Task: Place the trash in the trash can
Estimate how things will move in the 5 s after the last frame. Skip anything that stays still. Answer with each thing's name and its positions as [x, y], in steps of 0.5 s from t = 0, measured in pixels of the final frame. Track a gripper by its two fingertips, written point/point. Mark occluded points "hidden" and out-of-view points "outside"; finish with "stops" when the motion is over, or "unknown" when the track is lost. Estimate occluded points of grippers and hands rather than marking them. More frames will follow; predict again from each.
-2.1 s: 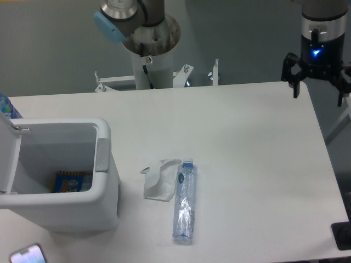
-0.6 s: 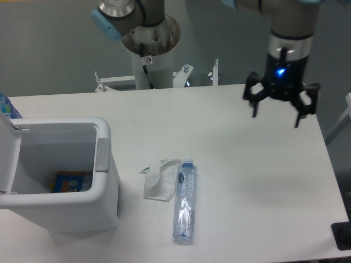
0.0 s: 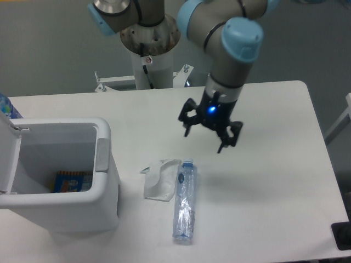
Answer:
white plastic wrapper: [161, 180] [161, 180] [161, 180] [161, 180] [161, 180] [162, 183] [164, 191] [176, 205] [169, 206] [127, 185] [84, 164]
gripper: [218, 150]/[188, 135] [192, 167]/[164, 151] [176, 177]/[151, 159] [167, 186]/[142, 169] [162, 185]/[148, 176] [156, 181]/[156, 181] [154, 188]/[154, 188] [163, 197]/[163, 197] [180, 200]/[180, 200] [141, 162]/[141, 162] [69, 148]/[69, 148]

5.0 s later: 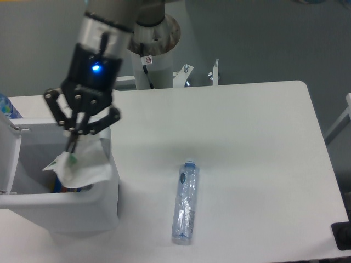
white plastic wrapper: [84, 164] [62, 172] [67, 180] [70, 185] stops
gripper: [69, 148]/[69, 148] [42, 158]/[42, 158] [66, 159]/[22, 142] [115, 163]/[65, 152] [199, 165]/[154, 167] [244, 183]/[202, 190] [242, 203]/[203, 202] [216, 223]/[182, 218] [200, 228]/[168, 222] [198, 228]/[168, 222] [192, 228]/[173, 224]

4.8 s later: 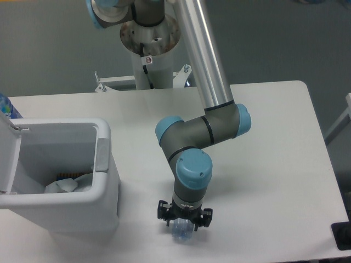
clear plastic bottle: [185, 201] [185, 201] [195, 204] [212, 215] [201, 220] [134, 188] [61, 160] [38, 166] [35, 171] [53, 177] [63, 181]
gripper: [196, 228]/[169, 223] [192, 227]/[174, 224] [200, 226]/[181, 224] [226, 238]/[204, 235] [227, 253]/[197, 249] [160, 211]/[125, 202] [60, 182]/[27, 169] [31, 192]/[1, 178] [25, 196]/[0, 181] [33, 195]/[12, 179] [45, 193]/[10, 167]

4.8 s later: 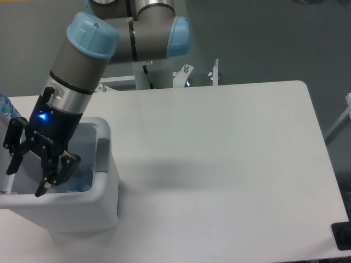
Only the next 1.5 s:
clear plastic bottle: [65, 180] [61, 182] [58, 184] [56, 185]
gripper: [37, 195]/[11, 175] [53, 195]/[17, 170] [189, 185]/[143, 180] [260, 157]/[216, 156]

